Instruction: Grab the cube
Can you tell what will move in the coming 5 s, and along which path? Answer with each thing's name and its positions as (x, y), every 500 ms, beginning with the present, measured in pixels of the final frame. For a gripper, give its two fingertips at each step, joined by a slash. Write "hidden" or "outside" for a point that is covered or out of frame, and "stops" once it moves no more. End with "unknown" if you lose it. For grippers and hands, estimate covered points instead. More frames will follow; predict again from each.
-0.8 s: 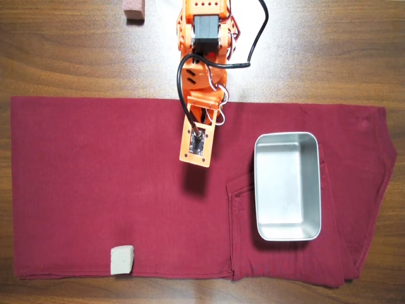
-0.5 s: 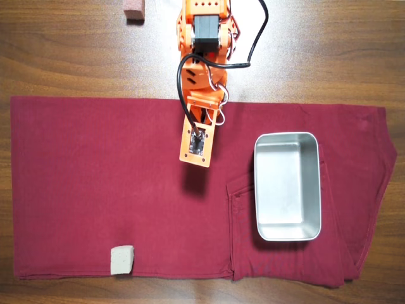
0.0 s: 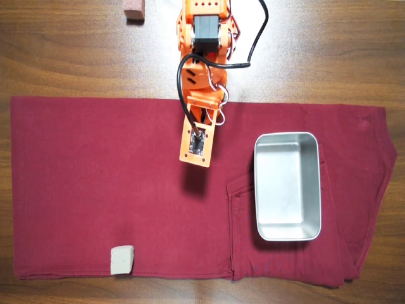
beige cube: (122, 260) (122, 260) (122, 260) hidden hidden hidden (272, 179) stops
orange robot gripper: (195, 146)/(201, 147) (162, 185)/(185, 191) (129, 225)/(169, 236) (118, 243)/(151, 252) (113, 255)/(133, 261) (244, 211)/(266, 208) (282, 195)/(311, 189) (237, 189)/(254, 186) (204, 163)/(210, 163) (200, 148)/(206, 148) (200, 148)/(206, 148)

